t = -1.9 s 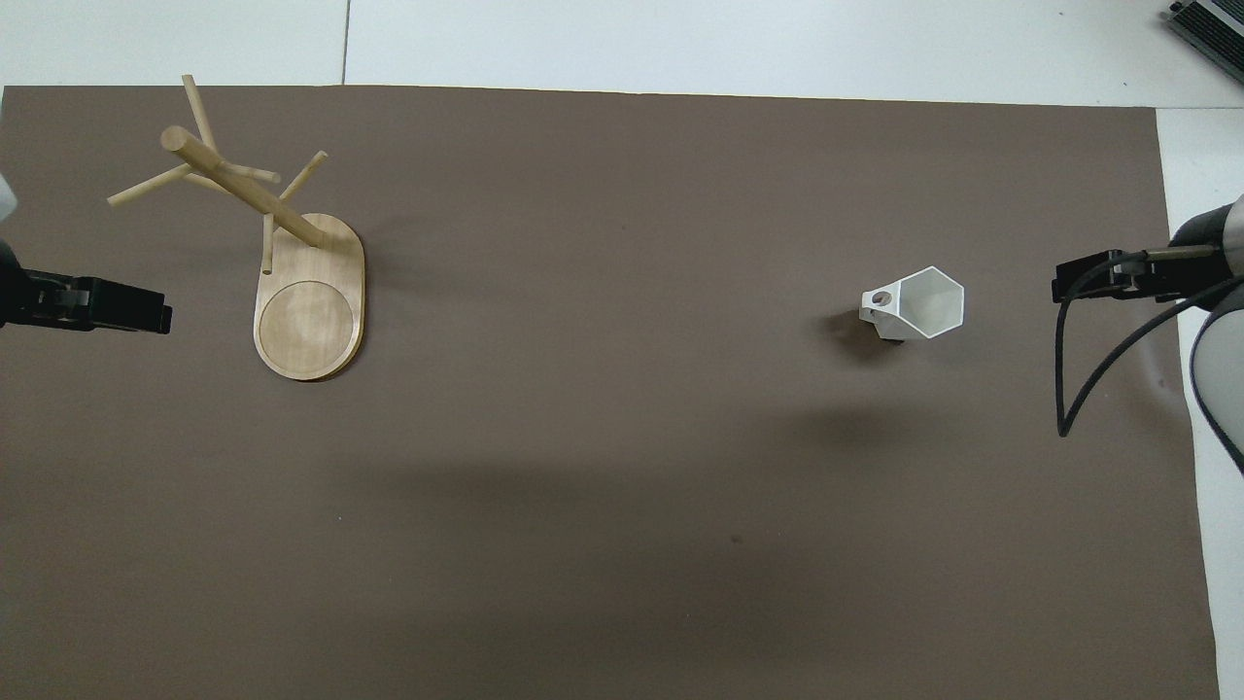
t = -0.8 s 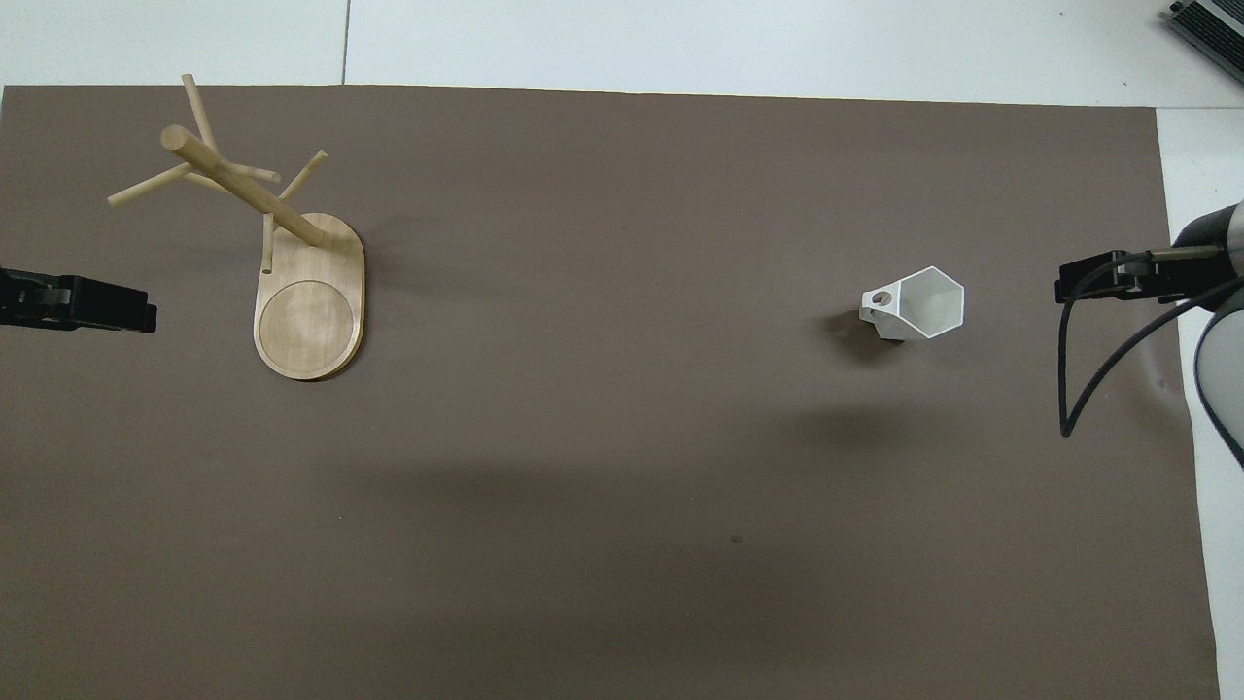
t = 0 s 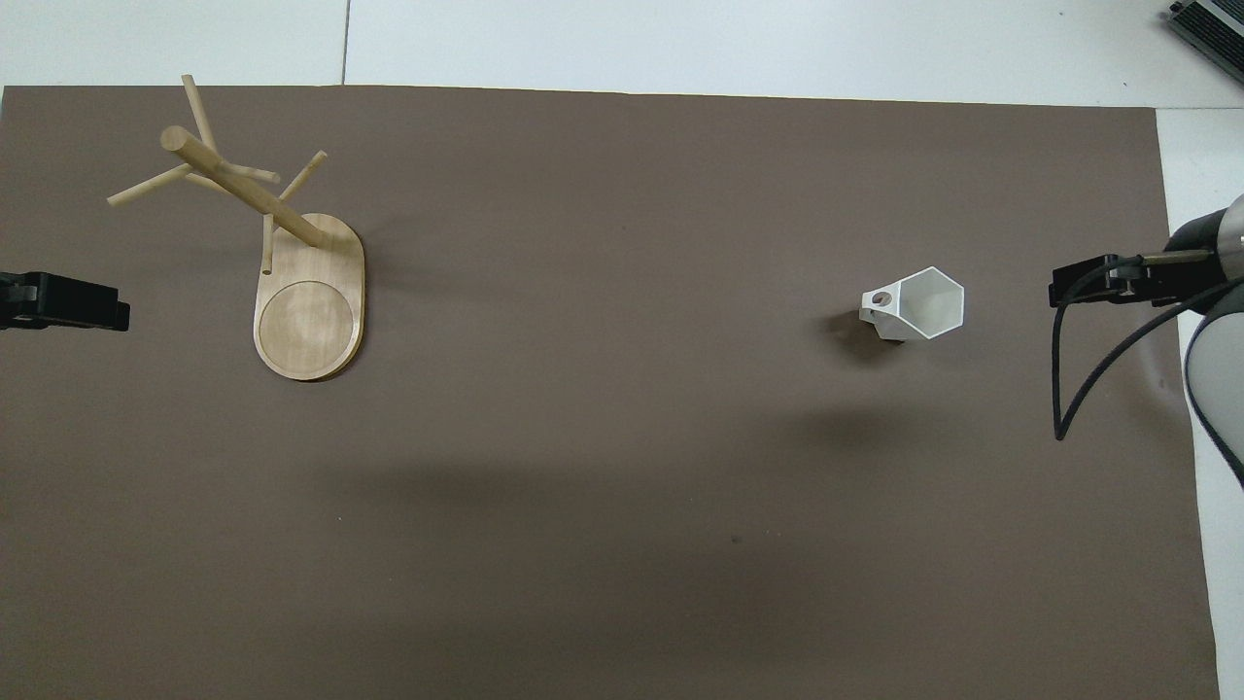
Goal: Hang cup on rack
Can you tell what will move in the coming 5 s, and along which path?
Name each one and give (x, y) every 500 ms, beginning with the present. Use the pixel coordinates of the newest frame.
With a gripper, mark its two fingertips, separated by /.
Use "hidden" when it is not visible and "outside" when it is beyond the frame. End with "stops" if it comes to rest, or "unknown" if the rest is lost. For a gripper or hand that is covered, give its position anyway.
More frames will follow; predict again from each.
white faceted cup: (914, 305) (914, 305) (914, 305) (914, 305) (914, 305) (914, 305) (909, 297) (904, 290) (847, 270) (734, 233) (618, 215)
robot's left gripper: (115, 315)/(1, 313) (115, 315)/(1, 314) (117, 323)/(3, 322) (148, 329)/(35, 323) (165, 339)/(53, 340) (158, 331)/(44, 337) (159, 331)/(45, 337) (175, 338)/(62, 341) (173, 367)/(60, 371) (172, 353)/(60, 351) (204, 372)/(112, 336)
robot's right gripper: (1142, 291)/(1048, 292) (1066, 277)/(987, 277) (1012, 275)/(940, 276) (993, 282)/(924, 283) (984, 287)/(917, 288) (962, 288)/(919, 289) (942, 288)/(930, 289) (934, 286)/(931, 286) (915, 272)/(912, 273) (772, 230)/(769, 230) (660, 222)/(658, 222)

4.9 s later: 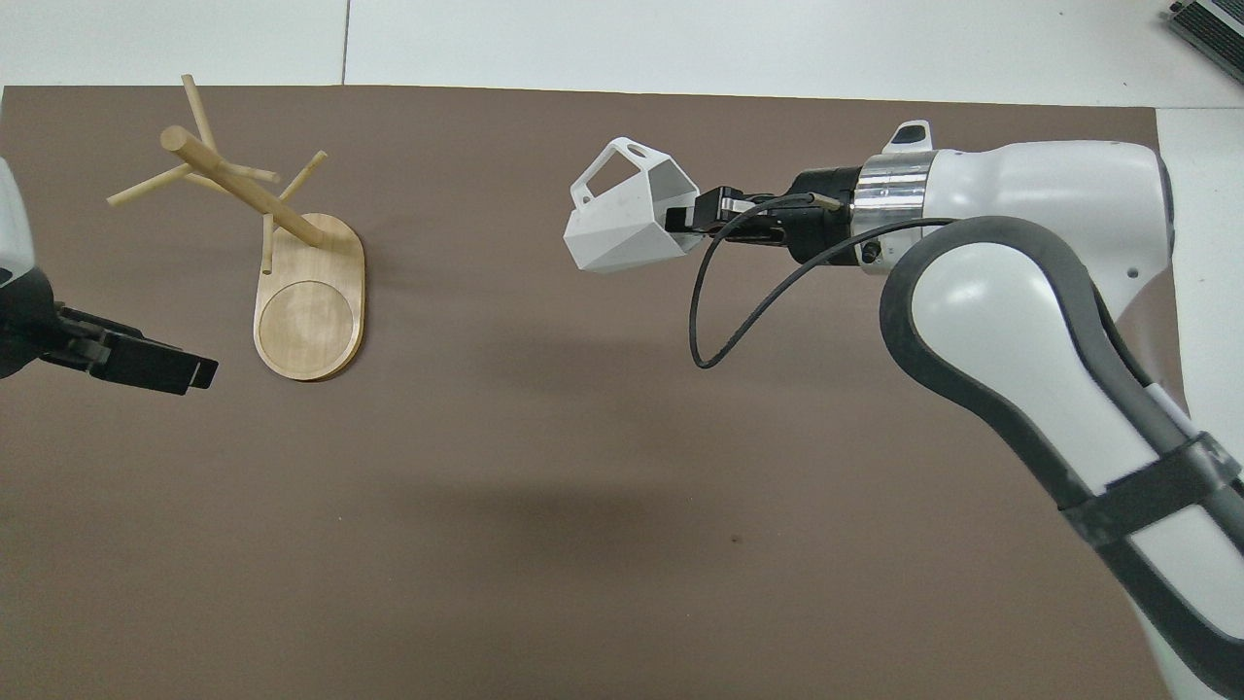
white faceted cup: (634, 210) (494, 255) (469, 267) (444, 279) (408, 295) (400, 299) (395, 294) (401, 287) (401, 281) stops
robot's left gripper: (200, 369)/(105, 338) (220, 378)/(160, 309) (247, 374)/(210, 283) (290, 374)/(264, 271) (267, 343)/(235, 237) (293, 319)/(257, 211) (317, 325)/(286, 218) (353, 321)/(329, 214) (370, 333)/(349, 227) (361, 344)/(345, 238) (379, 347)/(363, 239)
robot's right gripper: (674, 221)/(671, 220) (535, 266)/(532, 266) (506, 235)/(504, 238) (473, 243)/(470, 246) (433, 260)/(430, 264) (435, 258)/(433, 262) (434, 255)/(431, 259) (442, 246)/(439, 249) stops

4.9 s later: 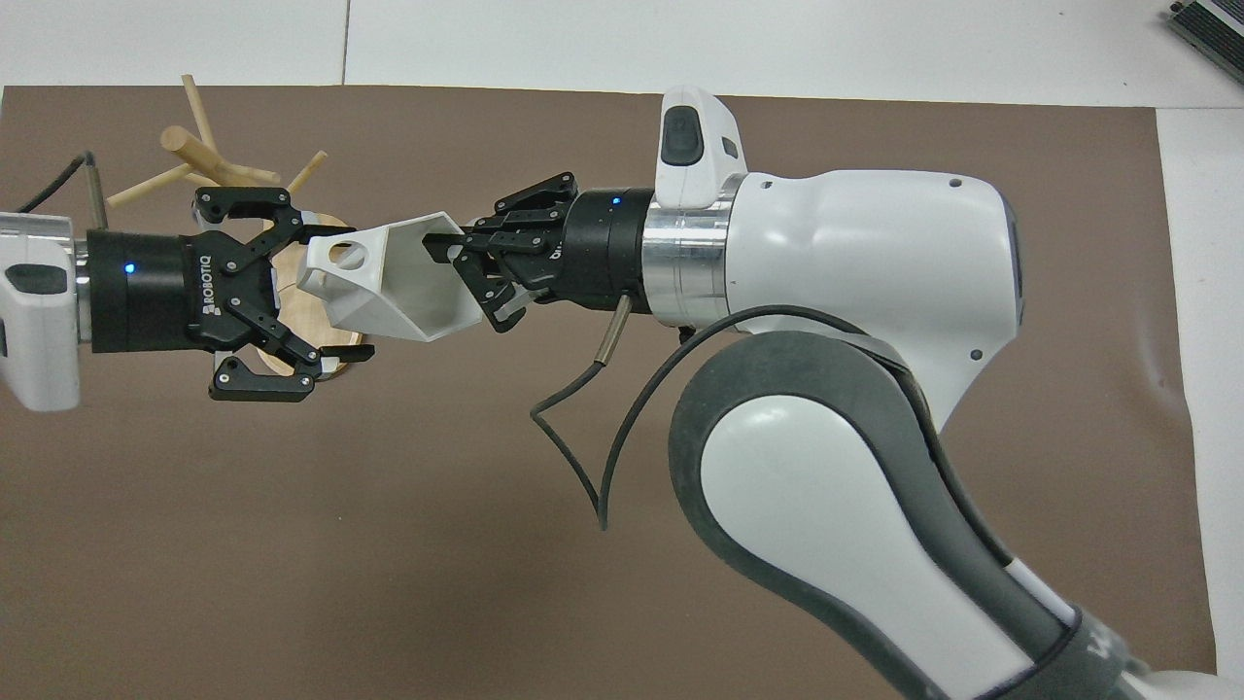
white faceted cup: (396, 278) (396, 276) (398, 278) (404, 281) (405, 279) (388, 253) (376, 238) (346, 206) (342, 215) (333, 209) (329, 206)
robot's left gripper: (375, 346)/(359, 238) (389, 350)/(374, 242) (402, 338)/(390, 255) (403, 339)/(391, 255) (413, 342)/(401, 258) (403, 319)/(385, 236) (380, 292)/(351, 221) (373, 264)/(326, 219) (371, 264)/(321, 241) (369, 251)/(317, 234) (364, 242)/(312, 227)
robot's right gripper: (435, 240)/(432, 244) (436, 238)/(433, 242) (439, 241)/(436, 244) (439, 237)/(431, 245) (469, 206)/(402, 272) (483, 194)/(406, 266) (562, 175)/(489, 237) (785, 242)/(726, 281) (904, 288)/(828, 313) (975, 315)/(892, 333) (1063, 307)/(971, 316)

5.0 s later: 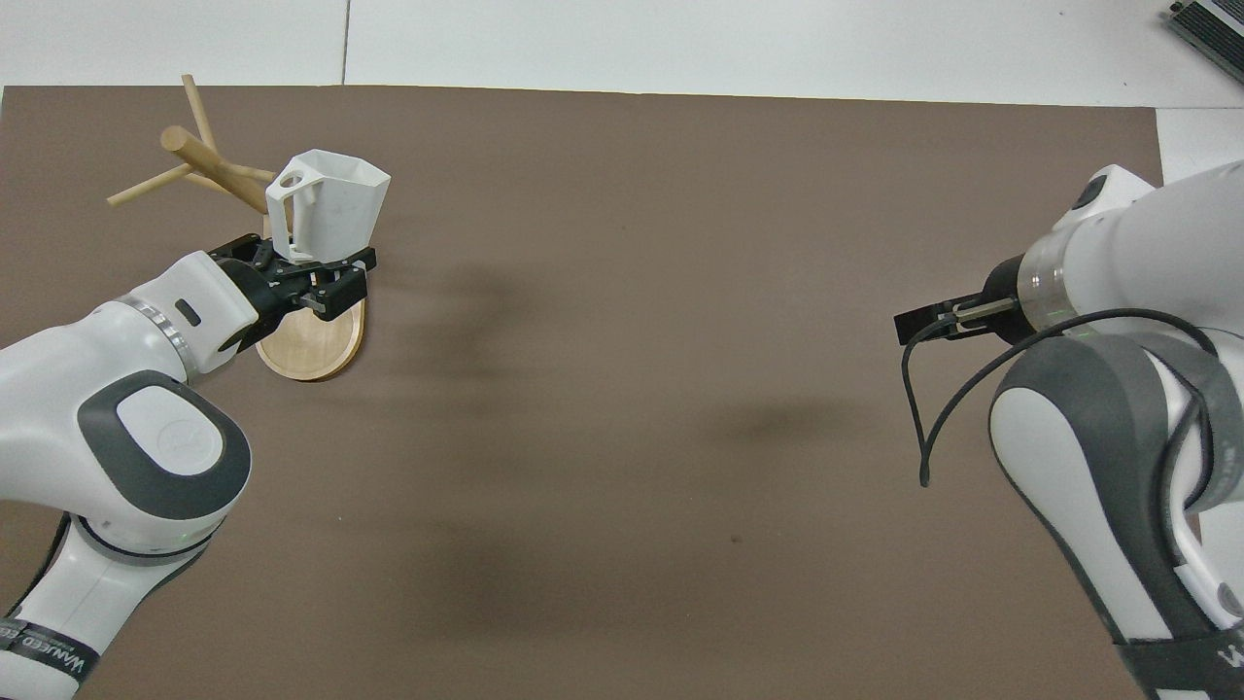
white faceted cup: (329, 206) (317, 190) (305, 189) (303, 191) (296, 191) (285, 191) stops
robot's left gripper: (364, 241)/(312, 227) (355, 229)/(303, 218) (350, 228)/(299, 221) (354, 232)/(288, 222) (346, 230)/(279, 221) (313, 225)/(246, 215) (236, 243)/(163, 219) (198, 285)/(114, 269) (176, 330)/(78, 321) (199, 361)/(94, 347) (187, 358)/(74, 346)
robot's right gripper: (1066, 306)/(975, 314) (1114, 295)/(1022, 296) (1170, 295)/(1075, 292) (1203, 307)/(1101, 300) (1228, 310)/(1124, 300) (1229, 309)/(1125, 299) (1231, 310)/(1127, 299) (1237, 311)/(1133, 299) (1235, 311)/(1131, 299) (1219, 309)/(1115, 302) (1213, 312)/(1110, 306)

